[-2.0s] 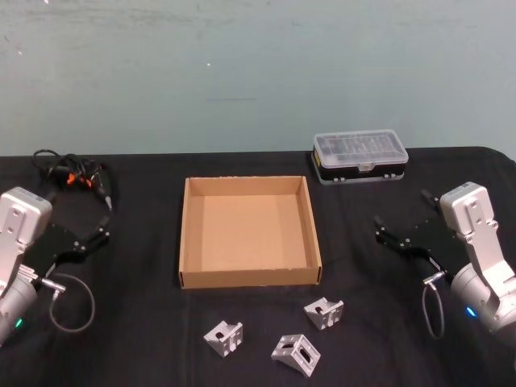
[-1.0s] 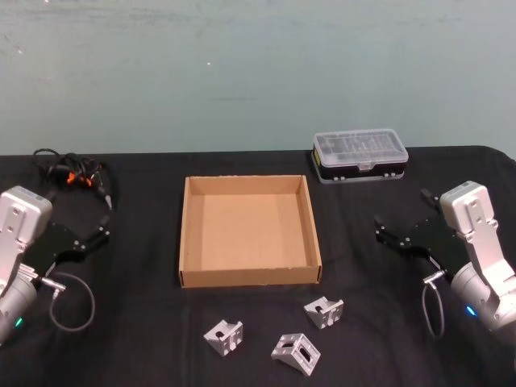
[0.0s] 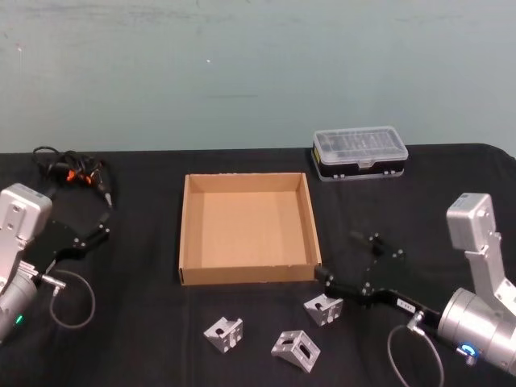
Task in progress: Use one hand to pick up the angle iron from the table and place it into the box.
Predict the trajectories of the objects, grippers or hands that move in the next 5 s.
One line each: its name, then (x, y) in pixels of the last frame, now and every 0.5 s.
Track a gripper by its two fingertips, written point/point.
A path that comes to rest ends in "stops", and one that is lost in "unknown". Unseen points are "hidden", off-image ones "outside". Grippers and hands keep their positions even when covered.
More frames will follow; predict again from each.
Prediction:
silver angle bracket: (324, 312) (324, 312) (324, 312) (324, 312) (324, 312) (323, 311) (321, 303) (310, 261) (298, 211) (277, 188) (258, 194)
robot's right gripper: (319, 270)/(354, 237) (314, 317)/(344, 279) (317, 320)/(349, 287) (309, 322)/(341, 291) (311, 320)/(340, 292) (317, 313)/(333, 297) (317, 312)/(333, 297) (311, 270)/(328, 252) (304, 208)/(321, 191) (270, 184)/(287, 170) (247, 194)/(261, 180)

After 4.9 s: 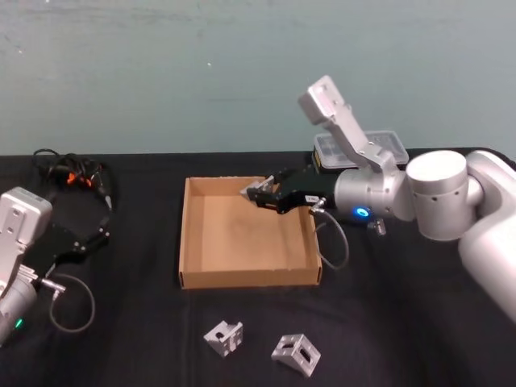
silver angle bracket: (259, 190) (255, 211) (255, 215) (254, 228) stops
robot's right gripper: (250, 189)/(265, 175) (246, 210)/(260, 196) (248, 218)/(262, 205) (243, 222)/(266, 200) (237, 218)/(266, 190) (255, 221)/(285, 189) (273, 249)/(302, 211) (284, 317)/(304, 273) (293, 358)/(309, 310) (285, 370)/(303, 324) (281, 369)/(300, 324)

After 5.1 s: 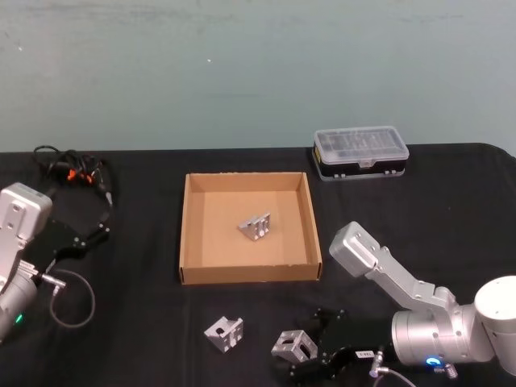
silver angle bracket: (296, 352) (296, 352) (294, 351) (290, 323) (278, 278) (261, 220) (246, 213) (241, 228) (237, 245) stops
robot's right gripper: (281, 369)/(301, 323) (282, 365)/(298, 327) (286, 356)/(295, 334) (283, 336)/(292, 315) (276, 271)/(288, 253) (255, 215)/(268, 200) (237, 214)/(250, 201) (229, 226)/(242, 212) (226, 230)/(243, 211) (222, 235)/(248, 206) (224, 231)/(251, 201)

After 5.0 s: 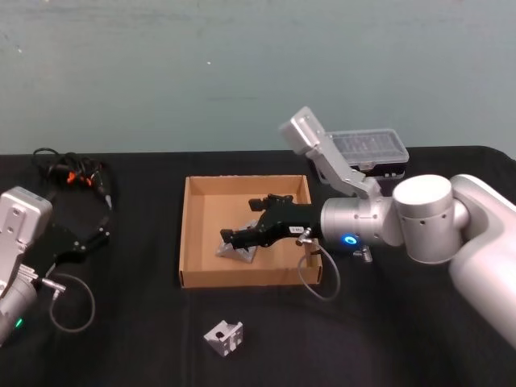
silver angle bracket: (224, 336) (224, 336) (224, 336) (224, 336) (224, 336) (224, 337) (224, 338) (225, 337) (228, 328) (233, 293) (239, 259)
robot's right gripper: (224, 231)/(251, 201) (217, 278)/(236, 234) (228, 345)/(238, 294) (220, 356)/(231, 306) (214, 355)/(228, 308) (212, 357)/(227, 310) (213, 353)/(226, 312) (215, 343)/(223, 320) (221, 327)/(223, 321) (222, 301)/(224, 296) (235, 255)/(237, 250)

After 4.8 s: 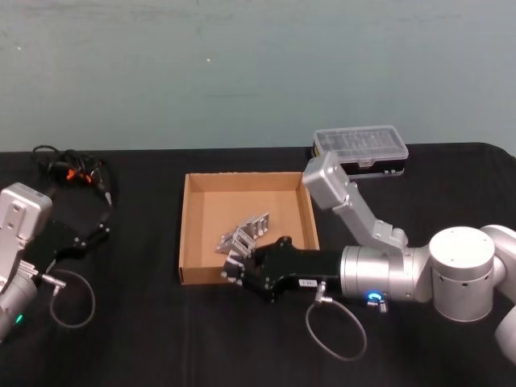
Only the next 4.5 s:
silver angle bracket: (236, 268) (244, 246) (258, 229) (269, 231) (279, 234) (282, 241) (279, 248) stops
robot's right gripper: (229, 269)/(232, 264) (239, 247)/(241, 242) (253, 228)/(256, 224) (273, 220)/(276, 217) (273, 227)/(276, 224) (275, 232)/(278, 229) (274, 232)/(278, 228) (265, 238)/(283, 222) (260, 243)/(290, 217) (252, 238)/(282, 209)

